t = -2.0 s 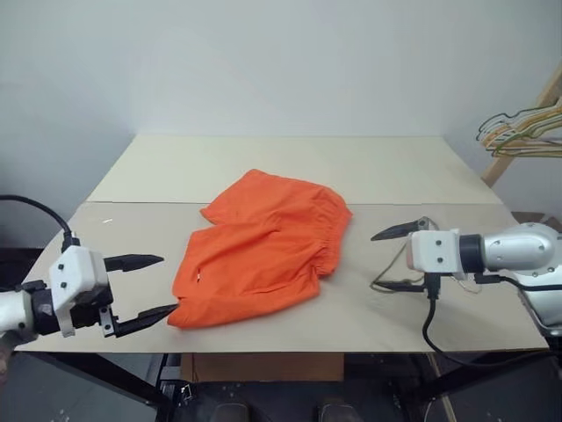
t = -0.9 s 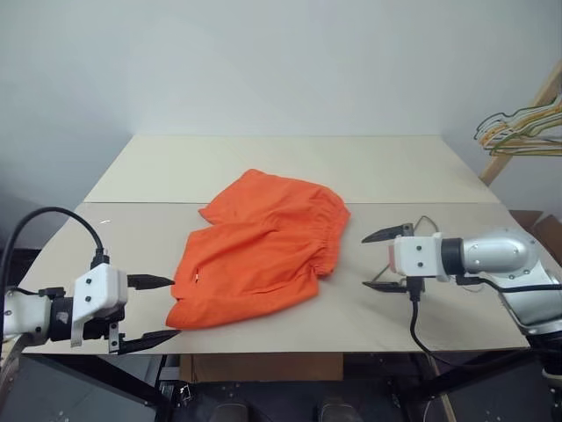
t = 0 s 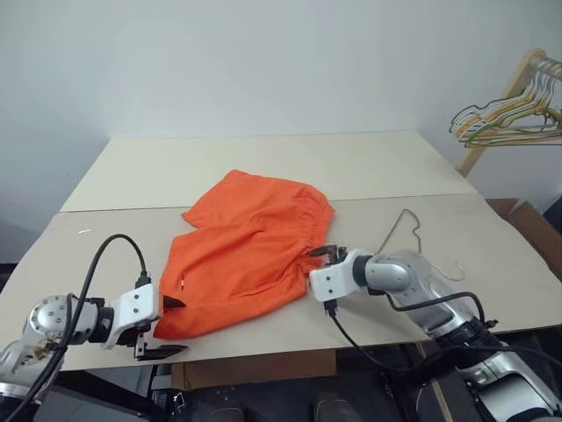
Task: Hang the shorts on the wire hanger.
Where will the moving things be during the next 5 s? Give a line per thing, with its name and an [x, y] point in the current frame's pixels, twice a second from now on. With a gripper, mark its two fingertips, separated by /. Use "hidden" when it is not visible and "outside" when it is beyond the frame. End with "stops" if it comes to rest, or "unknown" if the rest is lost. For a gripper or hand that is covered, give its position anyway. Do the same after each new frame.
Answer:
orange shorts: [245, 254] [245, 254] [245, 256] [245, 258] [243, 263] [242, 268] [238, 273] [223, 279] stops
green wire hanger: [406, 255] [406, 255] [405, 255] [404, 254] [402, 253] [400, 252] [396, 251] [384, 248] [388, 247] stops
left gripper: [186, 305]/[189, 347] [189, 304]/[192, 345] [182, 309]/[185, 335] [171, 319]/[172, 327] [191, 299]/[194, 321] [211, 280]/[215, 314] [229, 260]/[238, 306] [231, 265]/[237, 308] [230, 273]/[234, 318] [227, 270]/[232, 314] [230, 269]/[235, 313]
right gripper: [307, 254]/[312, 282] [307, 267]/[310, 273] [311, 273]/[313, 280] [317, 282]/[319, 288] [327, 263]/[340, 269] [336, 245]/[362, 249] [346, 233]/[379, 236] [345, 258]/[378, 256] [370, 274]/[400, 266] [356, 240]/[388, 244] [345, 258]/[378, 261]

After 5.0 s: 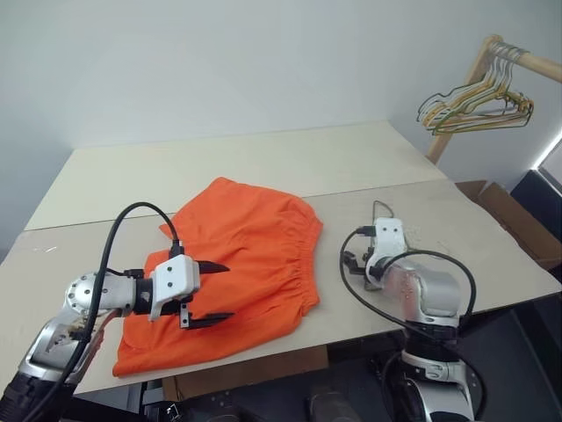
green wire hanger: [391, 245] [388, 244] [385, 244] [354, 212] [321, 185] [288, 158] [264, 135] [250, 118] [259, 114] [280, 121] [302, 127]
left gripper: [230, 269]/[235, 313] [232, 266]/[237, 310] [234, 264]/[239, 308] [250, 216]/[259, 246] [265, 186]/[271, 202] [280, 156]/[282, 158] [253, 140]/[256, 143] [233, 129]/[236, 133] [239, 124]/[241, 128] [249, 160]/[254, 172] [260, 196]/[267, 216]
right gripper: [345, 258]/[378, 261] [356, 258]/[375, 261] [367, 259]/[373, 260] [349, 243]/[352, 245] [328, 229]/[328, 232] [307, 215]/[305, 219] [335, 215]/[326, 234] [345, 228]/[340, 251] [314, 231]/[316, 246] [317, 230]/[318, 240] [319, 228]/[319, 234]

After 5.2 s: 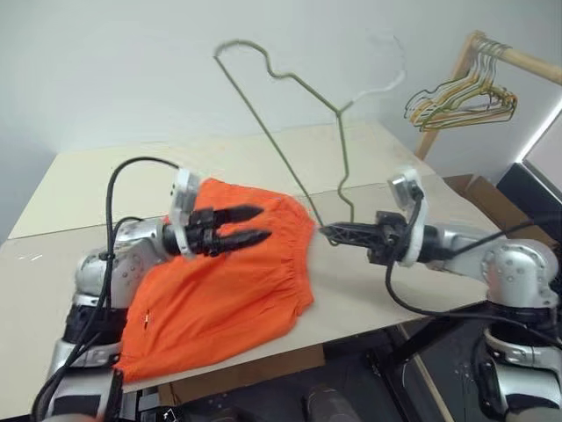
orange shorts: [218, 281] [216, 282] [217, 282] [220, 280] [220, 280] [220, 280] [220, 280] [221, 280] [222, 280] [224, 277] [241, 270]
green wire hanger: [310, 130] [356, 225] [373, 279] [375, 279] [377, 277] [372, 279] [373, 279] [364, 274] [350, 259] [332, 249] [337, 231]
left gripper: [264, 210]/[272, 233] [254, 246]/[258, 283] [248, 266]/[249, 308] [244, 270]/[245, 311] [244, 269]/[246, 310] [245, 270]/[247, 310] [245, 270]/[247, 310] [245, 270]/[248, 311] [246, 271]/[248, 311] [245, 272]/[248, 312] [250, 269]/[254, 310]
right gripper: [321, 228]/[320, 231] [368, 297]/[368, 301] [388, 340]/[387, 345] [383, 338]/[382, 342] [383, 335]/[382, 340] [379, 335]/[378, 340] [380, 335]/[379, 339] [373, 330]/[372, 335] [365, 314]/[364, 318] [350, 298]/[349, 302] [349, 280]/[348, 283]

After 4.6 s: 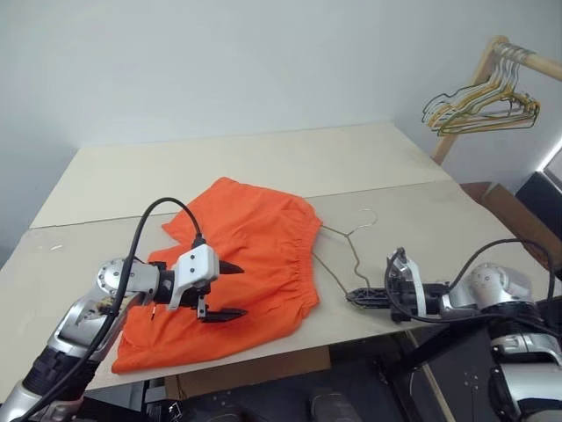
orange shorts: [224, 277] [246, 268] [245, 264] [235, 264] [231, 271] [231, 274] [228, 277] [226, 278] [227, 278] [239, 281] [247, 283]
green wire hanger: [329, 246] [339, 228] [333, 200] [300, 185] [274, 196] [270, 202] [256, 206] [248, 208] [243, 207] [239, 208] [238, 213]
left gripper: [245, 272]/[249, 312] [251, 268]/[255, 309] [254, 179]/[262, 223] [256, 142]/[255, 184] [250, 170]/[241, 203] [235, 193]/[238, 200] [220, 196]/[223, 205] [211, 199]/[215, 209] [207, 200]/[211, 209] [204, 204]/[208, 212] [202, 209]/[206, 217]
right gripper: [347, 295]/[346, 298] [349, 276]/[348, 280] [355, 258]/[354, 261] [335, 246]/[335, 249] [322, 251]/[321, 254] [324, 250]/[323, 253] [352, 247]/[340, 264] [331, 256]/[313, 277] [308, 266]/[299, 276] [318, 266]/[316, 270] [326, 264]/[325, 268]

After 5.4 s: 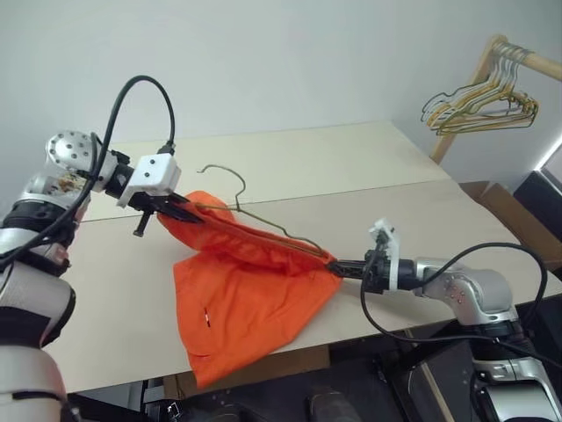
orange shorts: [249, 283] [265, 283] [279, 283] [278, 284] [278, 286] [290, 276] [302, 265] [328, 252] [397, 231] [479, 214] [511, 213]
green wire hanger: [237, 218] [247, 222] [259, 228] [268, 231] [271, 231] [294, 214] [317, 197] [366, 188] [470, 184] [546, 176] hidden
left gripper: [200, 214]/[204, 222] [208, 212]/[211, 222] [216, 212]/[218, 224] [223, 216]/[225, 228] [227, 215]/[229, 228] [220, 192]/[225, 215] [213, 169]/[222, 202] [221, 155]/[233, 196] [246, 156]/[262, 199] [257, 164]/[275, 206] [258, 172]/[276, 214]
right gripper: [327, 264]/[326, 268] [331, 250]/[331, 255] [333, 238]/[332, 243] [328, 241]/[323, 255] [327, 237]/[318, 265] [342, 235]/[336, 253] [356, 233]/[354, 242] [386, 228]/[385, 232] [456, 209]/[455, 214] [512, 190]/[512, 194] outside

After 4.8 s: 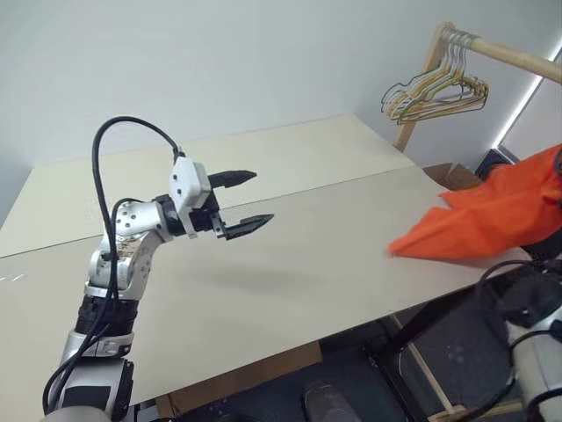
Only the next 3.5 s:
orange shorts: [509, 211] [513, 216] [516, 221] [519, 224] [520, 224] [518, 226] [540, 254] [558, 278]
left gripper: [257, 174]/[275, 215] [260, 170]/[277, 214] [263, 165]/[278, 213] [265, 164]/[280, 213] [264, 164]/[280, 213] [247, 176]/[265, 220] [223, 210]/[245, 244] [217, 226]/[240, 258]
right gripper: outside outside outside outside outside [457, 169]/[498, 166] [373, 205]/[407, 206] [342, 232]/[369, 237]

